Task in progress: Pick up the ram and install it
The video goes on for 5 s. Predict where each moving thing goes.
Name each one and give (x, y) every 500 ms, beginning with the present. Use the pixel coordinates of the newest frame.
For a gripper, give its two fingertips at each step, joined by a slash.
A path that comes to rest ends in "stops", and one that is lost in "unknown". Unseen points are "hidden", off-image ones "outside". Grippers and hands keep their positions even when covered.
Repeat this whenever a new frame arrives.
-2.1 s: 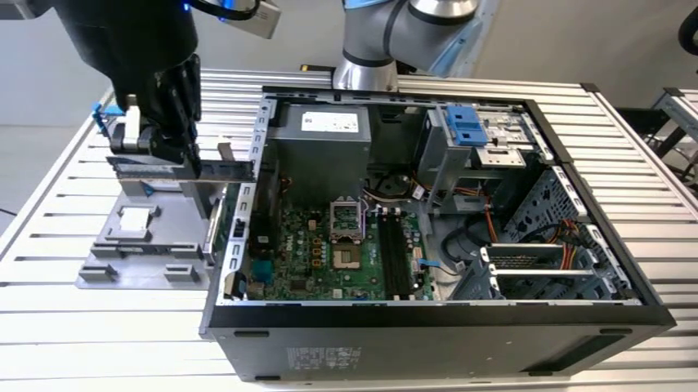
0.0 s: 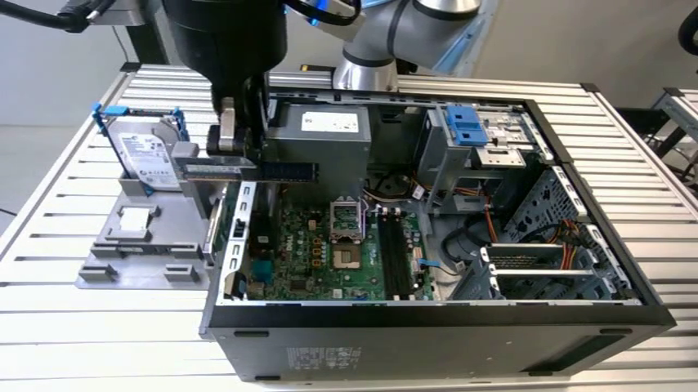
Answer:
black ram stick: (246, 170) (261, 171) (277, 171) (292, 171) (306, 171) (315, 170) (322, 170) (329, 170) (342, 170) (356, 171) (370, 171)
gripper: (252, 174)/(252, 174) (267, 174)/(267, 174) (281, 174)/(281, 174) (295, 174)/(295, 174) (309, 174)/(309, 174) (323, 174)/(323, 174) (328, 175)/(328, 175) (332, 175)/(332, 175) (345, 175)/(345, 175) (359, 175)/(359, 175) (372, 175)/(372, 175)

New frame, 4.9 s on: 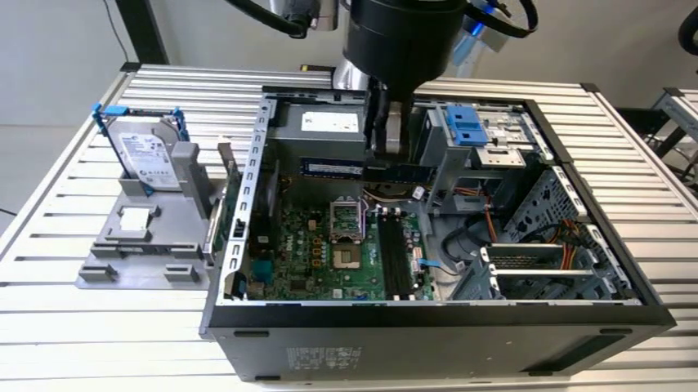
black ram stick: (368, 171) (381, 172) (394, 172) (407, 172) (420, 172) (431, 172) (442, 171) (449, 169) (454, 166) stops
gripper: (369, 175)/(369, 175) (382, 175)/(382, 175) (395, 175)/(395, 175) (407, 176)/(407, 176) (420, 176)/(420, 176) (432, 176)/(432, 176) (443, 176)/(443, 176) (451, 174)/(451, 174) (454, 170)/(454, 170) stops

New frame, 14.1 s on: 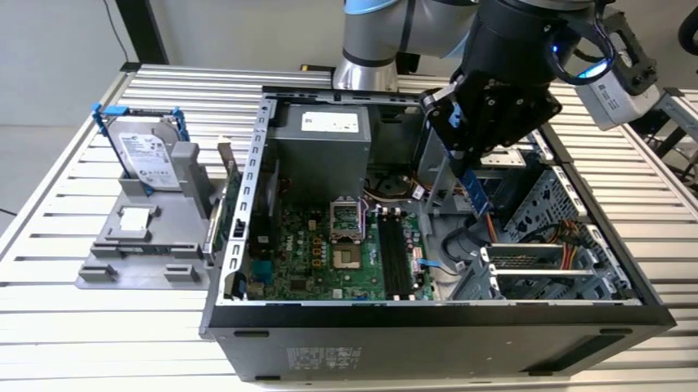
black ram stick: (462, 169) (462, 171) (462, 174) (462, 176) (462, 179) (462, 179) (462, 180) (462, 181) (461, 182) (459, 186) (457, 191)
gripper: (460, 170)/(460, 170) (460, 171)/(460, 171) (460, 171)/(460, 171) (460, 173)/(460, 173) (459, 177)/(459, 177) (459, 179)/(459, 179) (460, 179)/(460, 179) (460, 179)/(460, 179) (460, 179)/(460, 179) (458, 183)/(458, 183) (456, 187)/(456, 187)

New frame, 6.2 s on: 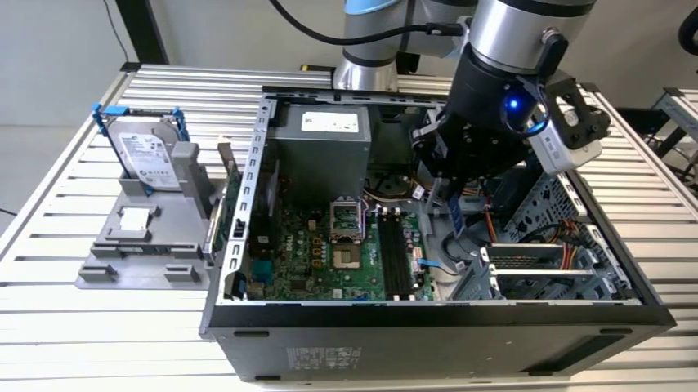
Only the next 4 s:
black ram stick: (452, 199) (452, 204) (451, 208) (449, 211) (445, 214) (441, 217) (436, 221) (430, 225) (426, 228)
gripper: (449, 195)/(449, 195) (449, 198)/(449, 198) (449, 202)/(449, 202) (448, 204)/(448, 204) (442, 211)/(442, 211) (439, 215)/(439, 215) (434, 219)/(434, 219) (428, 223)/(428, 223) (425, 227)/(425, 227)

